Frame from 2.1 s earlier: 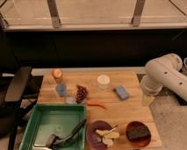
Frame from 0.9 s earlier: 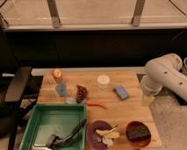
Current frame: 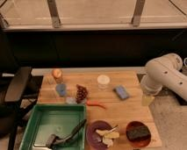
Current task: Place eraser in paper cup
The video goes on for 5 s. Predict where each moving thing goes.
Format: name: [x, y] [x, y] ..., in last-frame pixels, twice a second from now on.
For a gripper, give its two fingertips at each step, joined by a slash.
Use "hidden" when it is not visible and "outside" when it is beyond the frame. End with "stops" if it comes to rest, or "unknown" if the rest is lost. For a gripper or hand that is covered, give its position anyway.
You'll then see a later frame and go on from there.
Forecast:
black eraser: [139, 133] [139, 133] [139, 133] [139, 133] [139, 133] [139, 133] [139, 133] [138, 133] [141, 132] [147, 116] [143, 99]
robot's right gripper: [144, 106]/[140, 89] [150, 110]/[143, 92] [150, 123]/[140, 105] [150, 124]/[139, 106] [147, 134]/[135, 115] [143, 139]/[131, 120] [144, 140]/[132, 122] [143, 140]/[133, 126] [141, 132]/[140, 130] [148, 118]/[147, 117] [144, 101]/[143, 100]

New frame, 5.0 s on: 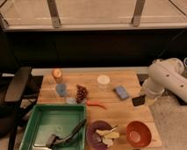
black eraser: [143, 99] [143, 99] [138, 92] [123, 85] [115, 80] [115, 80] [111, 77] [107, 75] [104, 73] [105, 74] [105, 75]
robot's right gripper: [144, 101]/[143, 100] [143, 100]/[143, 99] [140, 94]/[139, 93] [125, 86]/[124, 85] [118, 81]/[117, 80] [118, 81]/[117, 80] [113, 78]/[112, 77] [108, 74]/[107, 74] [105, 73]/[104, 73] [107, 74]/[106, 73] [110, 78]/[102, 72]

